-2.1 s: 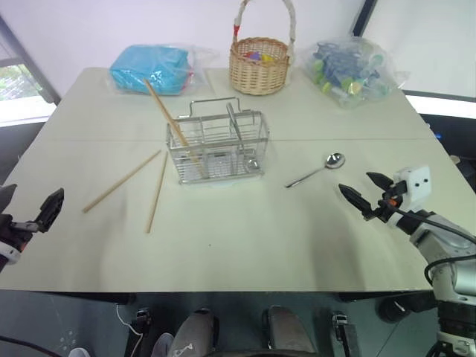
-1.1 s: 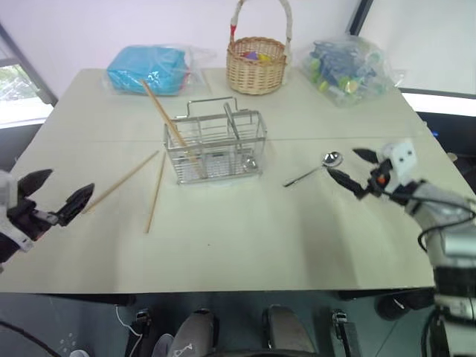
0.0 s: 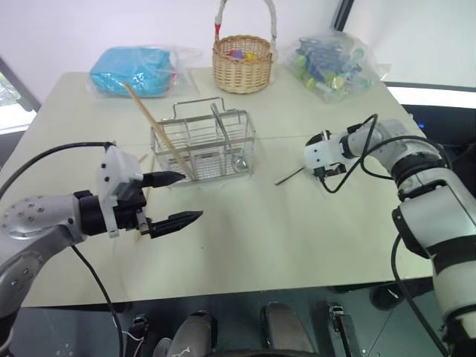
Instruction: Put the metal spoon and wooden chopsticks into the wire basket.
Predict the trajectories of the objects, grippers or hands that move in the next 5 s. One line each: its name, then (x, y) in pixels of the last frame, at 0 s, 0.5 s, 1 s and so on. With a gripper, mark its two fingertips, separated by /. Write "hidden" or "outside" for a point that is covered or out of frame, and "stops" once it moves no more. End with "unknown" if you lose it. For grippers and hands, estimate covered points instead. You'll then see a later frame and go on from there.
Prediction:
metal spoon: (305, 167) (303, 167) (300, 165) (285, 131) (251, 54) (232, 132) (235, 133) stops
wooden chopstick: (109, 186) (109, 186) (109, 186) (110, 186) (115, 184) (112, 184) (114, 184) (115, 183) (116, 182) (118, 177) (107, 132)
wooden chopstick: (146, 196) (146, 196) (146, 196) (147, 196) (152, 194) (150, 194) (151, 194) (152, 193) stops
left gripper: (186, 176)/(203, 212) (182, 168)/(202, 204) (176, 160)/(197, 194) (164, 149)/(186, 182) (152, 141)/(176, 173) (146, 138)/(172, 170) (124, 152)/(149, 177) (97, 168)/(121, 185) (112, 173)/(134, 188) (123, 172)/(127, 175) (108, 123)/(111, 125)
right gripper: (305, 145)/(306, 171) (303, 153)/(305, 167) (300, 161)/(300, 164) (283, 133)/(281, 136) (251, 68)/(247, 71) (246, 93)/(231, 98) (265, 109)/(250, 129) (281, 131)/(276, 166) (287, 139)/(279, 171) (290, 151)/(284, 183) (289, 154)/(283, 186)

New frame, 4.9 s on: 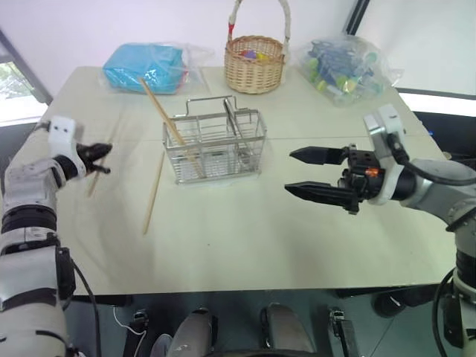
wooden chopstick: (106, 152) (110, 52) (161, 79) (196, 116) (202, 121) (206, 123) (207, 124) (210, 124) (210, 124) (206, 124) (205, 124)
wooden chopstick: (155, 193) (157, 192) (157, 192) (157, 192) (157, 192) (158, 191) (159, 191) (162, 190) (154, 188) (119, 127) (139, 75)
left gripper: (110, 145)/(112, 147) (102, 34)/(106, 35) (147, 45)/(165, 47) (173, 70)/(208, 73) (123, 69)/(160, 71) (116, 126)/(152, 131) (142, 166)/(165, 172) (156, 162)/(168, 167) (152, 163)/(158, 165) (103, 91)/(108, 92) (117, 24)/(122, 25)
right gripper: (289, 154)/(284, 187) (286, 153)/(279, 184) (285, 150)/(276, 180) (286, 146)/(274, 176) (281, 144)/(271, 173) (277, 144)/(268, 174) (274, 144)/(266, 174) (274, 145)/(264, 175) (274, 146)/(263, 176) stops

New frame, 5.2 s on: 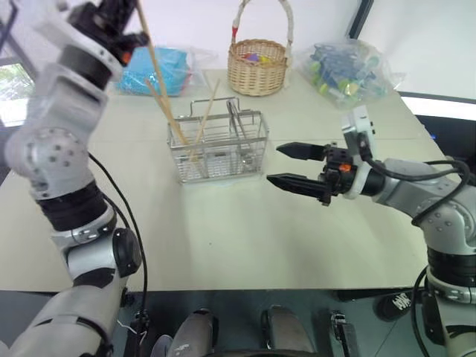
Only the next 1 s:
wooden chopstick: (153, 57) (175, 71) (195, 109)
left gripper: (129, 0)/(135, 0) (169, 30)/(175, 30) (163, 41)/(194, 47)

